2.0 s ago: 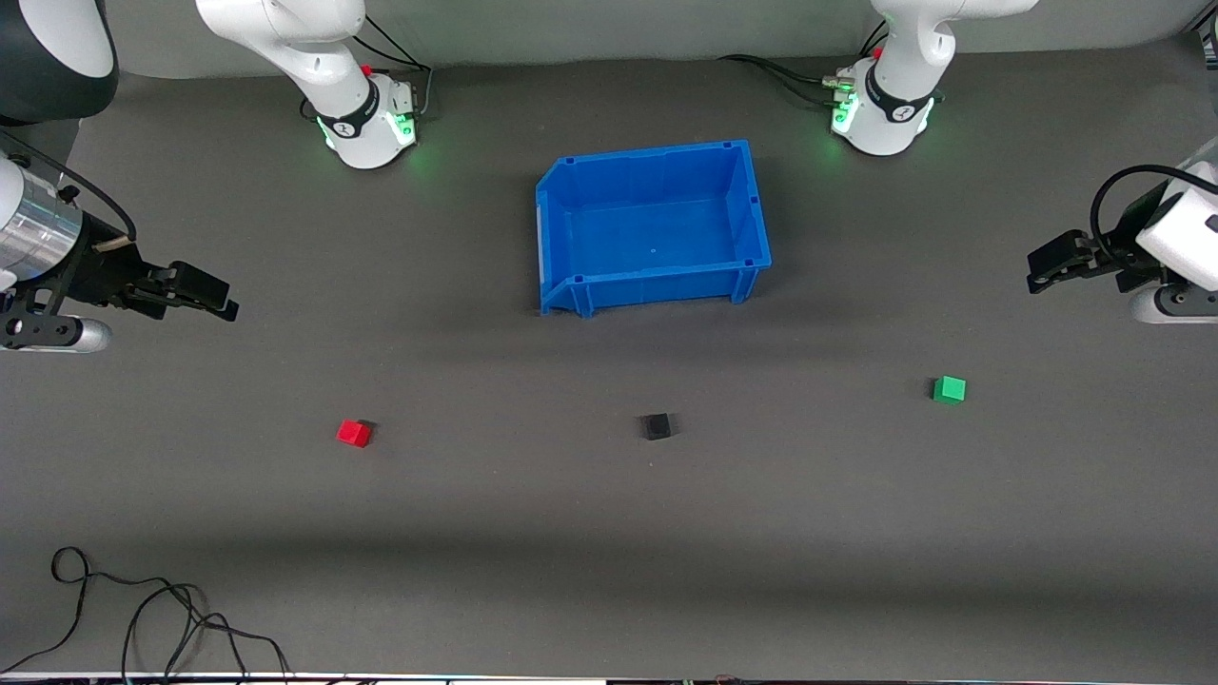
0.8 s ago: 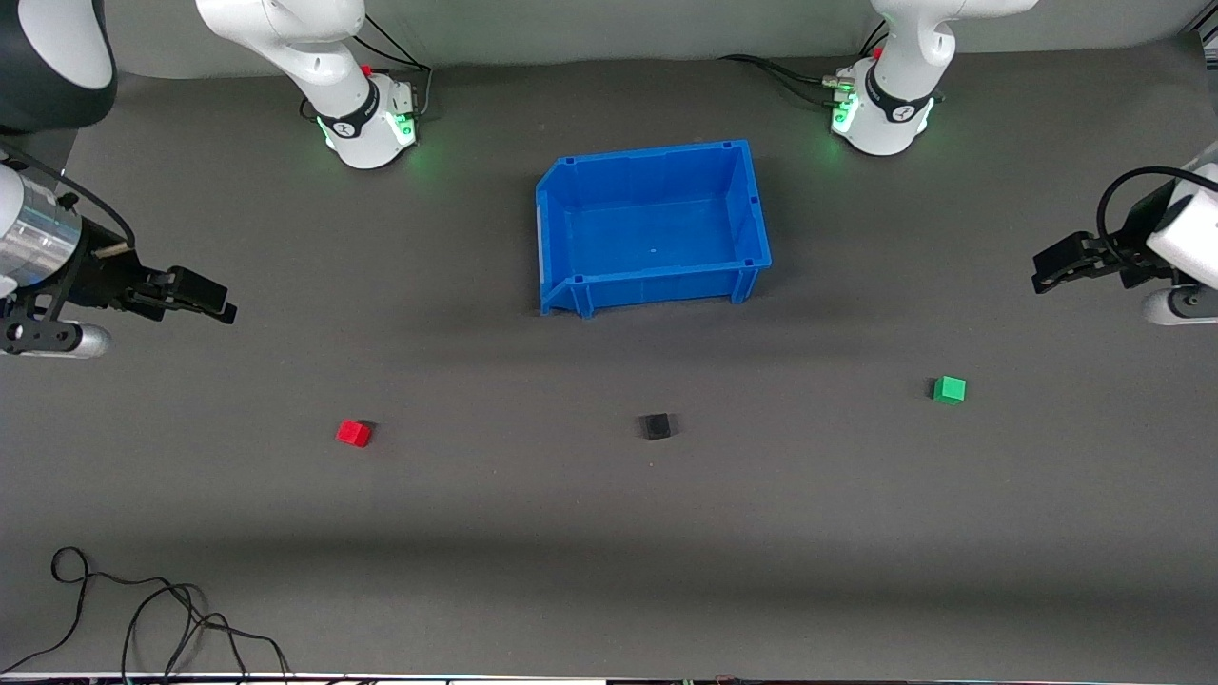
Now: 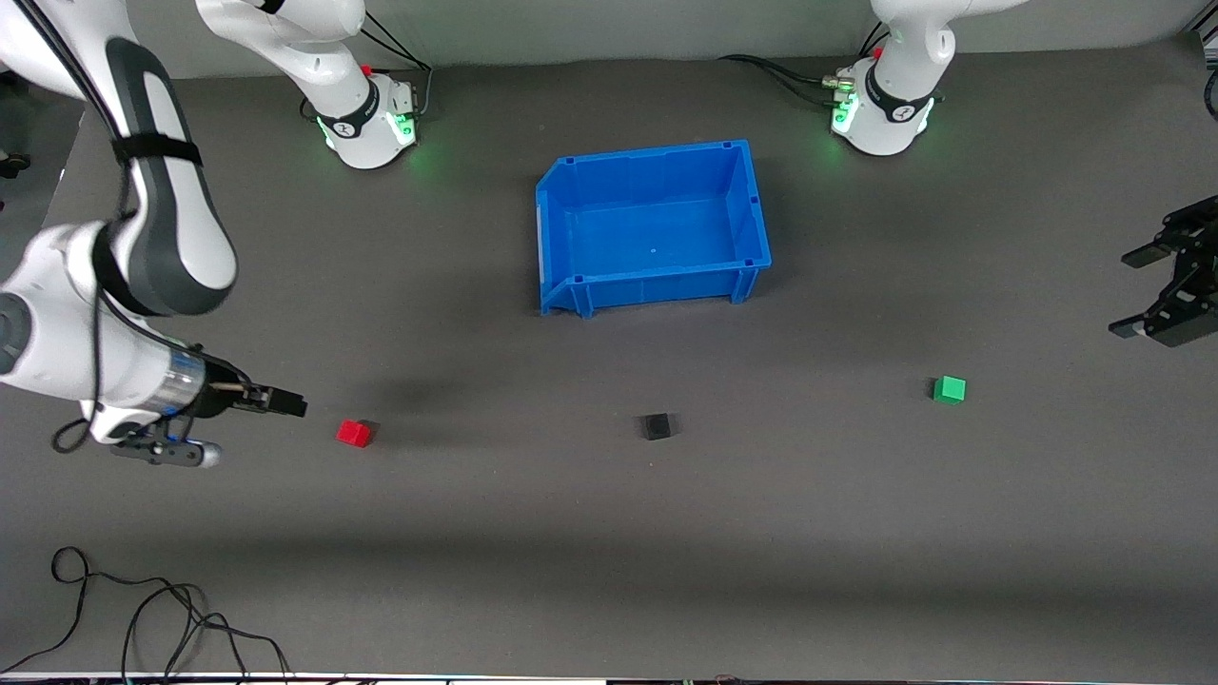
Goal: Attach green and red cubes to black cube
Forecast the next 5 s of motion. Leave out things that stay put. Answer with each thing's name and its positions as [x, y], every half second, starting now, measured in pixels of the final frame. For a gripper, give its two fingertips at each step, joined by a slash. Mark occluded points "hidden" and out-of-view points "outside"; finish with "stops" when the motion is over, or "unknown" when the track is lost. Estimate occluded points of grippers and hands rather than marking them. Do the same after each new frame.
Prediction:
red cube: [354, 434] [354, 434] [354, 434] [354, 434] [354, 434] [354, 434] [356, 434] [361, 436] [438, 434] [516, 443] [572, 436]
green cube: [950, 390] [950, 390] [950, 390] [950, 390] [950, 390] [950, 390] [952, 392] [957, 396] [983, 420] [867, 436] [760, 432]
robot's left gripper: [1115, 330]/[1126, 266] [1084, 369]/[1076, 305] [1019, 395]/[1009, 338] [984, 407]/[980, 355] [970, 405]/[969, 356] [959, 413]/[958, 365] [950, 405]/[950, 378] [957, 408]/[956, 389] [988, 434]/[983, 411] [869, 449]/[864, 427] [756, 445]/[752, 424]
robot's right gripper: [250, 402]/[302, 410] [288, 425]/[335, 437] [313, 432]/[357, 446] [331, 430]/[370, 445] [330, 432]/[367, 446] [337, 434]/[366, 446] [344, 437]/[362, 444] [350, 439]/[367, 448] [430, 433]/[441, 450] [511, 437]/[516, 458] [569, 427]/[571, 448]

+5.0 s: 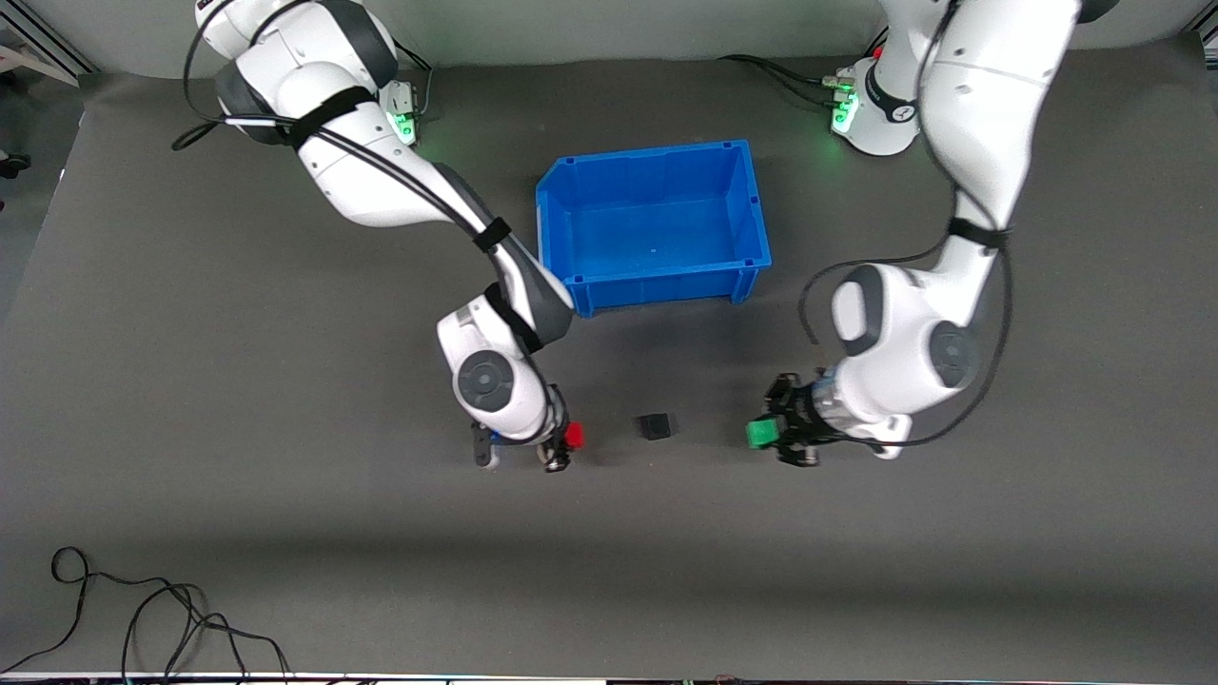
red cube: [571, 436] [589, 434] [607, 432] stops
green cube: [761, 432] [725, 428] [689, 425] [669, 422] [654, 420] stops
black cube: [657, 426] [657, 426] [657, 426] [646, 424] [632, 422] stops
robot's left gripper: [760, 445]/[756, 424] [700, 441]/[696, 421] [685, 436]/[681, 417] [666, 431]/[662, 412] [651, 428]/[647, 410] [650, 429]/[647, 411] [655, 441]/[648, 400] [682, 460]/[674, 412] [793, 475]/[797, 423] [915, 424]/[948, 380] [986, 377]/[1049, 362]
robot's right gripper: [567, 428]/[569, 449] [602, 419]/[602, 440] [605, 424]/[605, 445] [606, 425]/[606, 446] [605, 426]/[604, 446] [604, 427]/[604, 447] [601, 423]/[603, 459] [596, 422]/[599, 472] [553, 420]/[566, 474] [432, 368]/[474, 416] [258, 309]/[323, 336]

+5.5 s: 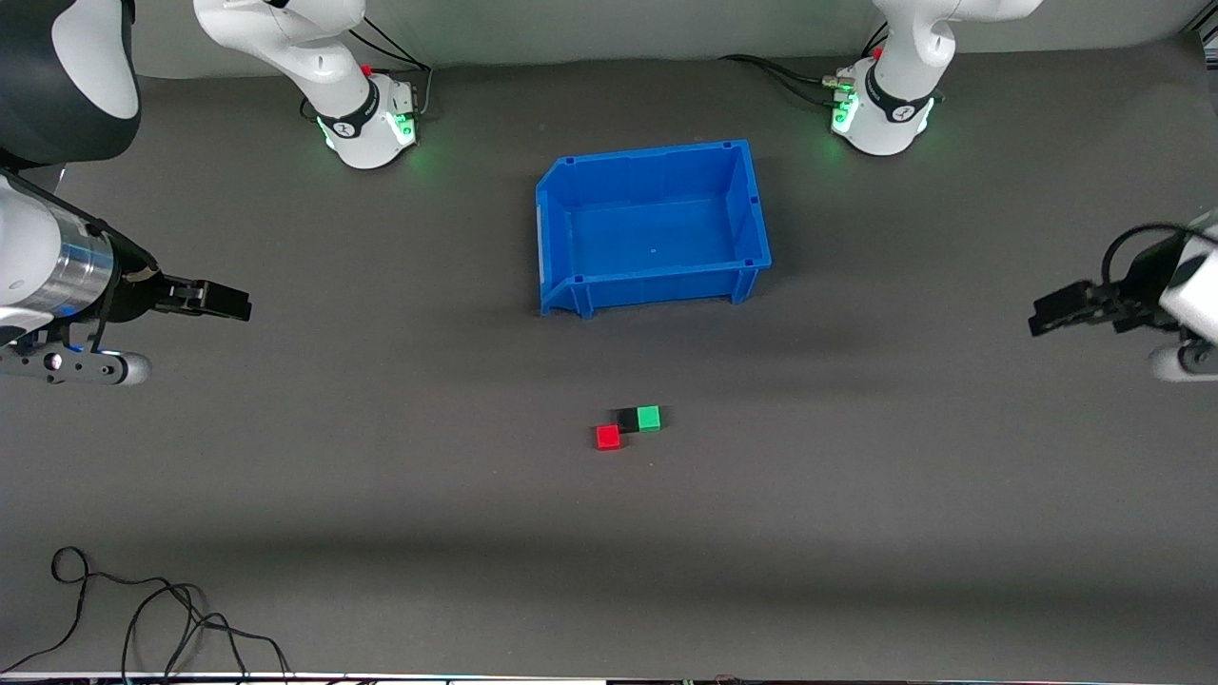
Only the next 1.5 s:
robot's left gripper: [1034, 329]/[1111, 326] [1049, 291]/[1131, 293] [1036, 289]/[1118, 293] [1031, 279]/[1112, 283]

